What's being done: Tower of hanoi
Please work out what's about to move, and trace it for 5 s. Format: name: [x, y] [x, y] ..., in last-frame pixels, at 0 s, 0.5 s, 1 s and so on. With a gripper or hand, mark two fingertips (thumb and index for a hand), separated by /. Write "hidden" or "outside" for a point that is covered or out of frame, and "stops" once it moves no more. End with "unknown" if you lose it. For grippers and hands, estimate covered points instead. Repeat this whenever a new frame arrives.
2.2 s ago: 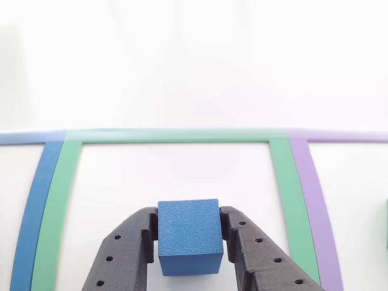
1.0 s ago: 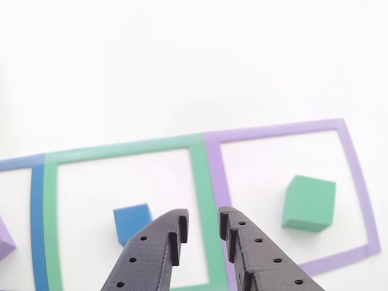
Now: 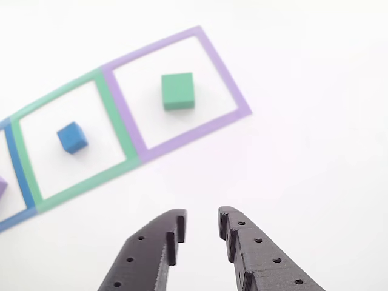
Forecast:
small blue cube: [73, 138] [28, 204] hidden hidden hidden hidden hidden hidden [23, 290] [147, 157] [229, 157]
green cube: [178, 92] [163, 139] [145, 216] [148, 215] [151, 217] [157, 222] [167, 217] [178, 212] stops
orange cube: hidden hidden hidden hidden hidden hidden hidden hidden hidden [16, 167] [103, 134]
large purple cube: [0, 186] hidden hidden hidden hidden hidden hidden hidden hidden [28, 175] [109, 145]
black robot gripper: [182, 210]/[222, 207] [79, 211]/[222, 207] [60, 213]/[222, 207] [56, 214]/[222, 207] [56, 214]/[222, 207] [63, 213]/[223, 207] [95, 211]/[225, 207] [127, 208]/[227, 207] stops

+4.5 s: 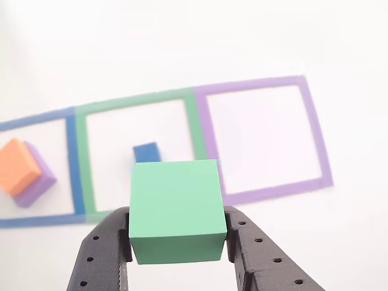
small blue cube: [147, 157] [229, 157] [278, 181] [331, 249] hidden hidden hidden hidden hidden hidden hidden
green cube: [178, 212] [178, 212] [178, 212] [178, 212] [178, 212] [178, 212] [178, 212] [178, 212] [169, 224] [140, 280] [111, 204]
orange cube: [16, 167] [103, 134] [152, 135] [144, 174] [156, 213] [176, 249] [178, 254] [177, 251] [163, 261] [138, 290] [113, 217]
large purple cube: [28, 175] [109, 145] [154, 148] [147, 190] [158, 232] [177, 272] [181, 277] [180, 274] [164, 280] [142, 290] [118, 222]
black robot gripper: [127, 208]/[227, 207] [127, 208]/[227, 207] [127, 208]/[227, 207] [127, 208]/[227, 207] [127, 208]/[227, 207] [127, 208]/[227, 207] [127, 208]/[227, 207] [127, 208]/[227, 207] [95, 210]/[222, 207] [103, 209]/[222, 207] [151, 210]/[222, 207]

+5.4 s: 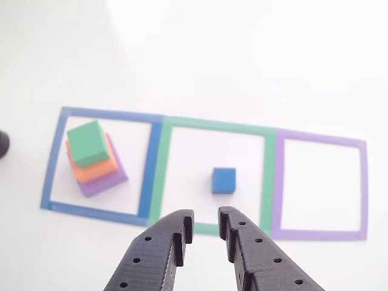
small blue cube: [224, 181] [192, 152] [155, 161] [161, 178] [167, 196] [172, 213] [182, 222] [190, 230] stops
green cube: [89, 144] [50, 132] [0, 155] hidden hidden hidden hidden hidden hidden [88, 162] [156, 130]
orange cube: [92, 158] [58, 146] [0, 165] hidden hidden hidden hidden hidden [0, 239] [74, 189] [156, 142]
large purple cube: [99, 167] [67, 156] [6, 178] hidden hidden hidden hidden hidden [0, 241] [81, 196] [159, 152]
black robot gripper: [190, 210]/[222, 207] [179, 209]/[222, 207] [92, 210]/[222, 207] [89, 210]/[222, 207] [86, 210]/[222, 207] [83, 210]/[222, 207] [121, 209]/[224, 207] [153, 208]/[225, 207] stops

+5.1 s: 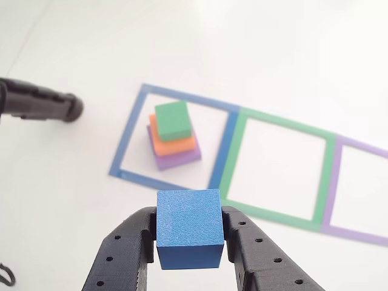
small blue cube: [190, 230] [190, 230] [190, 230] [190, 230] [190, 230] [189, 234] [183, 264] [166, 212] [147, 154] [123, 156] [92, 171]
green cube: [173, 121] [172, 185] [175, 237] [184, 265] [185, 260] [183, 262] [178, 282] [164, 222] [147, 164] [129, 165] [108, 178]
orange cube: [172, 133] [169, 199] [167, 238] hidden [183, 290] [178, 287] [173, 290] [162, 230] [146, 176] [133, 179] [125, 186]
large purple cube: [174, 144] [172, 214] [172, 256] hidden hidden [173, 290] [171, 290] [164, 241] [149, 185] [141, 188] [141, 191]
black robot gripper: [153, 208]/[225, 207] [153, 208]/[225, 207] [153, 208]/[225, 207] [153, 208]/[225, 207] [153, 208]/[225, 207] [125, 208]/[223, 207] [123, 208]/[222, 207] [189, 210]/[222, 207] [190, 210]/[222, 207] stops

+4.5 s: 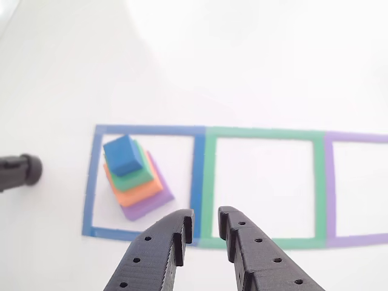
small blue cube: [123, 156] [92, 171] [77, 206] [67, 246] [59, 278] hidden hidden hidden hidden hidden hidden
green cube: [129, 165] [108, 178] [98, 208] [90, 243] [81, 273] [71, 282] [61, 290] stops
orange cube: [133, 179] [125, 186] [118, 211] [111, 240] [104, 266] [94, 276] [84, 287] stops
large purple cube: [141, 188] [141, 191] [137, 212] [131, 236] [125, 258] [114, 267] [104, 276] stops

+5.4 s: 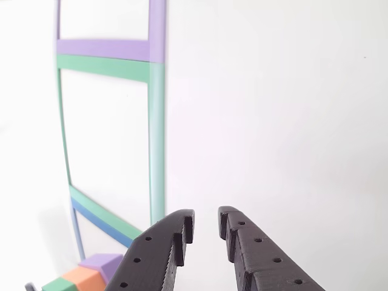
small blue cube: hidden hidden hidden [12, 290] hidden hidden hidden hidden hidden hidden [0, 0]
green cube: [62, 290] [62, 290] [62, 290] [37, 286] hidden hidden hidden [15, 0] stops
orange cube: [85, 287] [85, 287] [85, 287] [65, 281] [9, 15] [28, 9] [46, 3] [57, 0] stops
large purple cube: [105, 276] [105, 276] [105, 276] [91, 271] [42, 16] [62, 10] [81, 4] [92, 0] stops
human hand: outside [7, 195]/[6, 161] [115, 274]/[41, 284] [100, 264]/[33, 270] outside outside outside outside outside outside outside

